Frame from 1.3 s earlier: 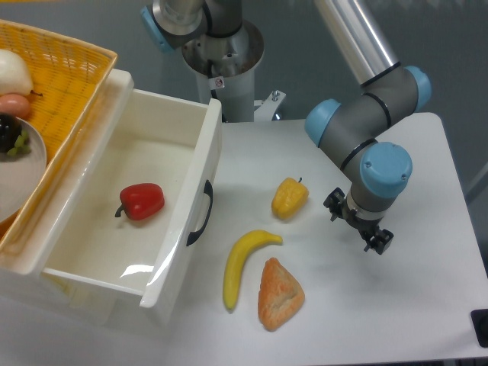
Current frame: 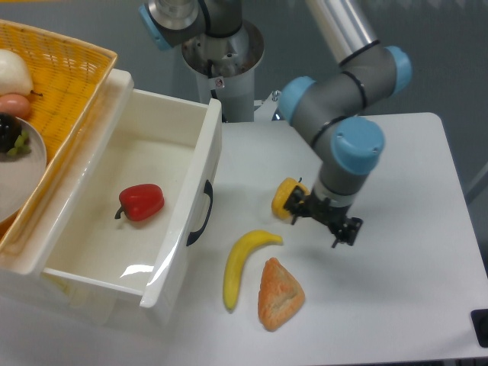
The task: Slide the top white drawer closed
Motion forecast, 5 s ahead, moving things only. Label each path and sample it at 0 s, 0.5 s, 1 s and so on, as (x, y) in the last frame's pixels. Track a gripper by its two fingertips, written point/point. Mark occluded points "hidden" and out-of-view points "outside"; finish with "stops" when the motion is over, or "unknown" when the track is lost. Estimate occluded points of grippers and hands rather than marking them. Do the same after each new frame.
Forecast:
top white drawer: (137, 200) (137, 200) (137, 200) (137, 200) (137, 200) (136, 199) (126, 197) (114, 193) (102, 191) (88, 188) (76, 186)
red bell pepper: (141, 202) (141, 202) (141, 202) (141, 202) (141, 202) (140, 202) (131, 199) (120, 196) (107, 194) (94, 191) (83, 189)
gripper: (333, 242)/(296, 221) (284, 240)/(264, 231) (265, 227)/(265, 227) (233, 223)/(233, 223) (218, 219)/(218, 219) (213, 217)/(213, 217) (201, 212)/(201, 212) (188, 209)/(188, 209) (176, 208)/(176, 208) (163, 204)/(163, 204) (146, 201)/(146, 201)

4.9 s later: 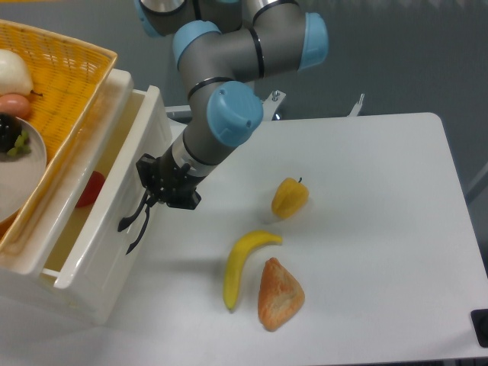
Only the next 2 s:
top white drawer: (78, 186) (68, 184) (59, 182) stops
gripper: (148, 201)/(148, 201) (136, 198)/(136, 198) (129, 198)/(129, 198) (194, 220)/(158, 195) (320, 225)/(279, 207)

